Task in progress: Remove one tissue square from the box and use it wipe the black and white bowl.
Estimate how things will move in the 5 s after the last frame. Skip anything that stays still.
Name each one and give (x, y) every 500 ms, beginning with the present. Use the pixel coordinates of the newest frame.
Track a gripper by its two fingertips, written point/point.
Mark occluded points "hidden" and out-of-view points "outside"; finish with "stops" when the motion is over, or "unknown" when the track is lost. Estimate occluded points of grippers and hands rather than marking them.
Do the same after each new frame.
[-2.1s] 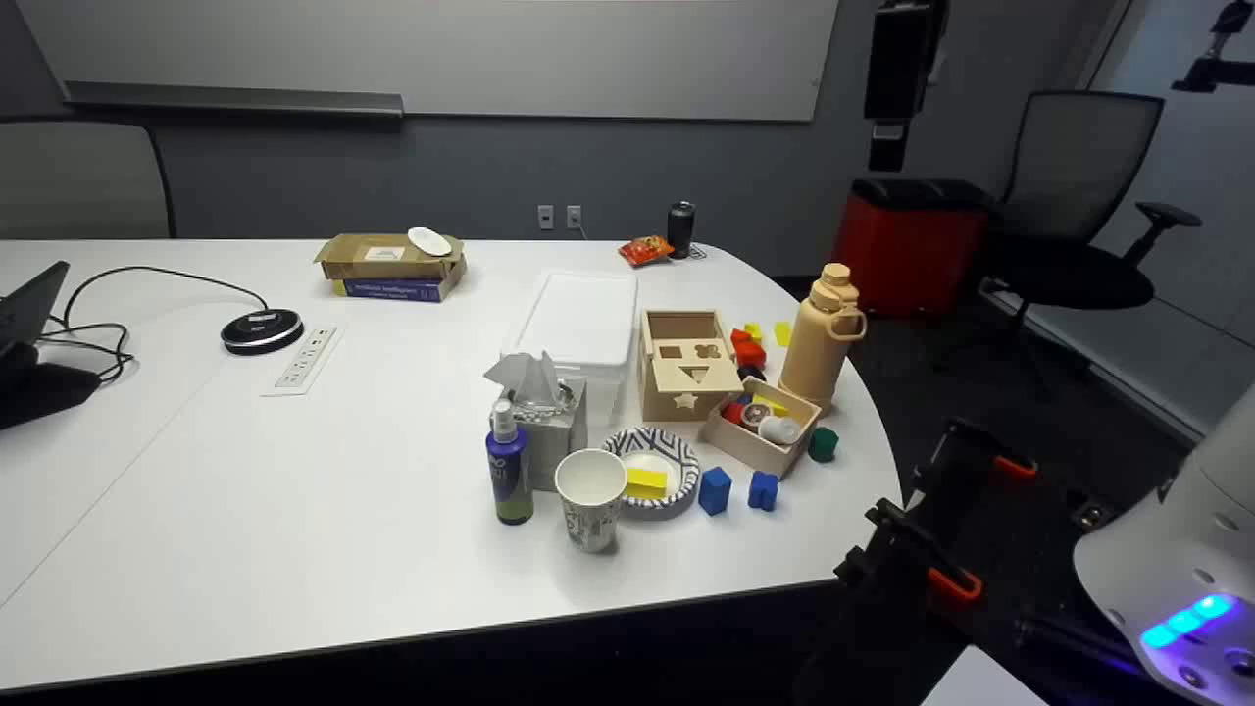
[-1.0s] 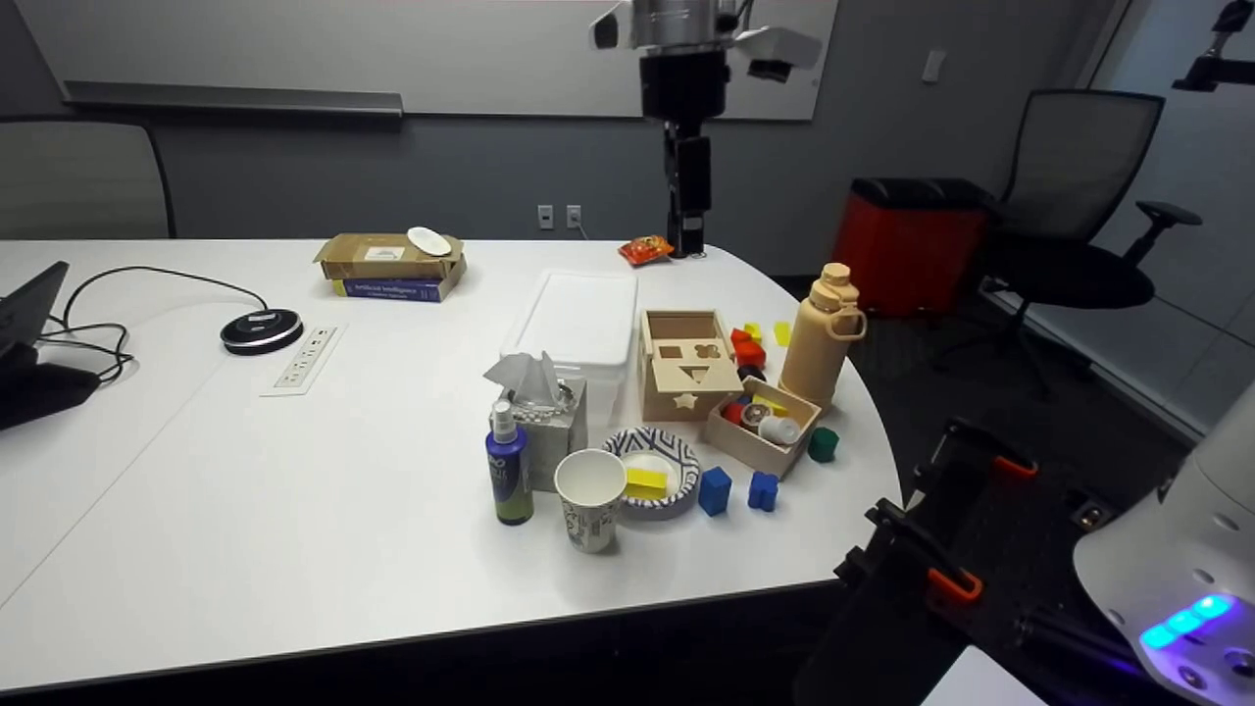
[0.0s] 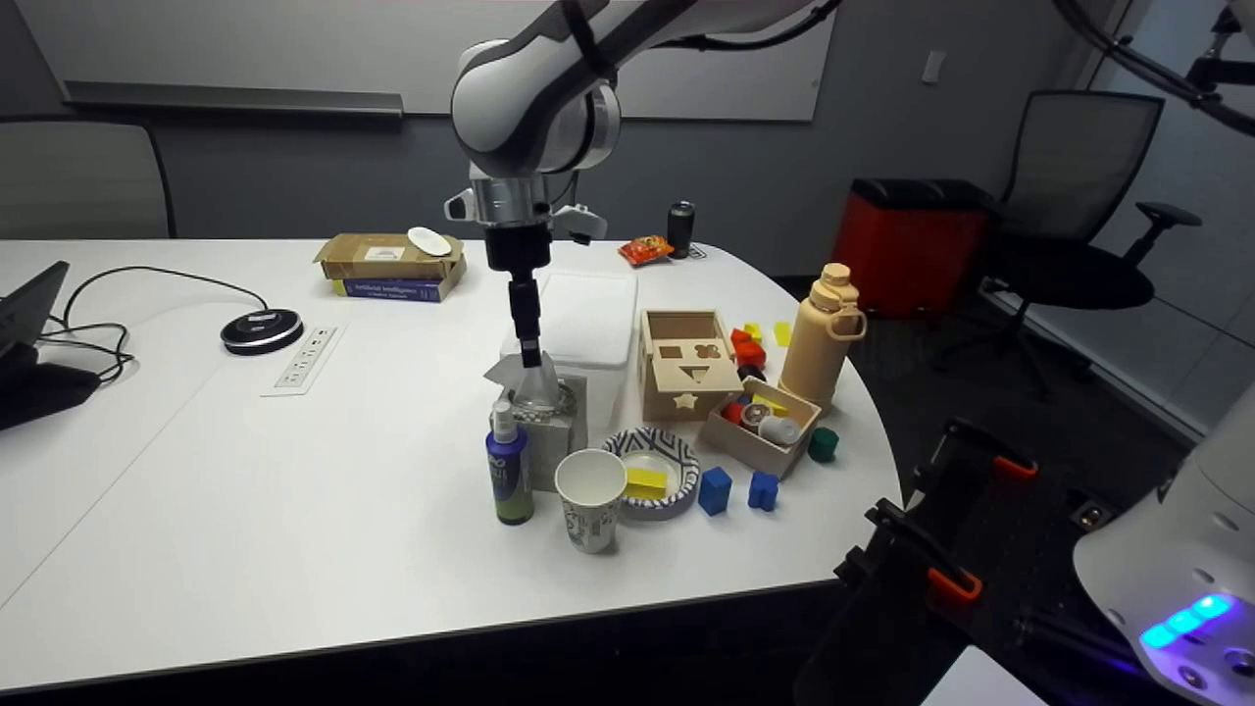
white tissue: (526, 378) (528, 378) (533, 370) (537, 354) (531, 317) (604, 301) (704, 295) (714, 383) (659, 451) (659, 469) (658, 480)
gripper: (531, 342)/(534, 364) (516, 360)/(518, 375) (544, 369)/(544, 369) (534, 344)/(534, 345) (518, 268)/(517, 268) (534, 195)/(534, 195) (685, 204)/(685, 204) (714, 319)/(714, 319) (662, 401)/(661, 401) (660, 414)/(660, 415) (699, 449)/(699, 449)

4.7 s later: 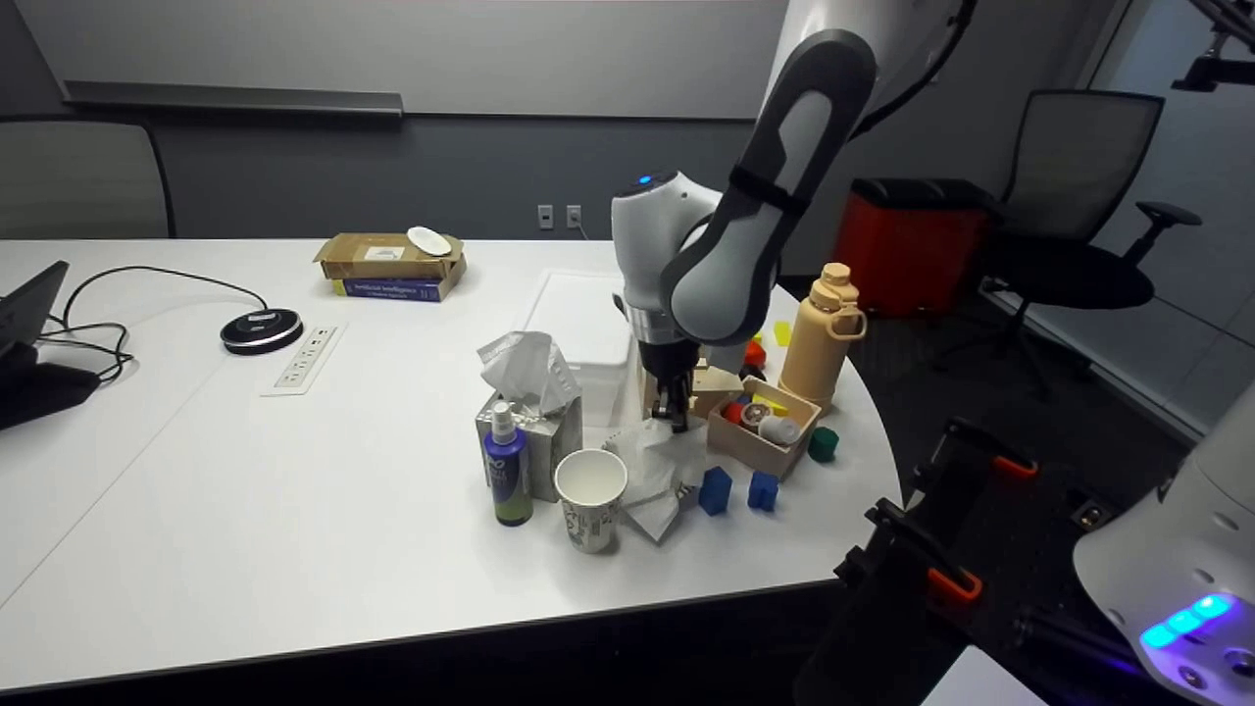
gripper: (680, 430)/(680, 431) (697, 464)/(697, 465) (649, 473)/(648, 474) (664, 441)/(663, 441) (680, 459)/(680, 459) (685, 496)/(685, 497) (658, 484)/(658, 485) (664, 457)/(664, 458) (686, 478)/(686, 479) (666, 507)/(666, 508) (658, 485)/(658, 486)

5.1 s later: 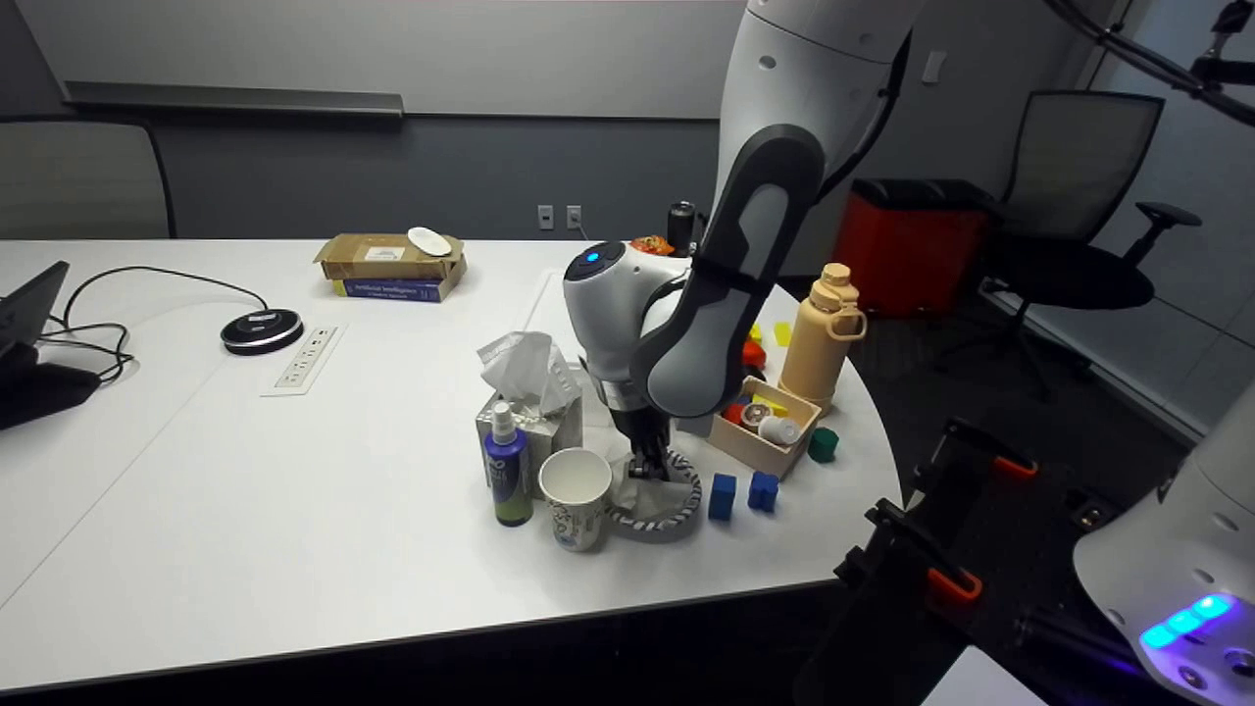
white tissue: (645, 488) (644, 491) (643, 476) (630, 445) (587, 448) (521, 489) (454, 530) (429, 548) (419, 568) (400, 608) (398, 610)
gripper: (661, 477)/(661, 478) (678, 487)/(677, 488) (656, 450)/(656, 451) (623, 386)/(623, 387) (577, 390)/(576, 390) (489, 424)/(489, 425) (436, 487)/(436, 488) (418, 495)/(418, 496) (433, 487)/(429, 516) (438, 406)/(412, 456) (521, 316)/(493, 349)

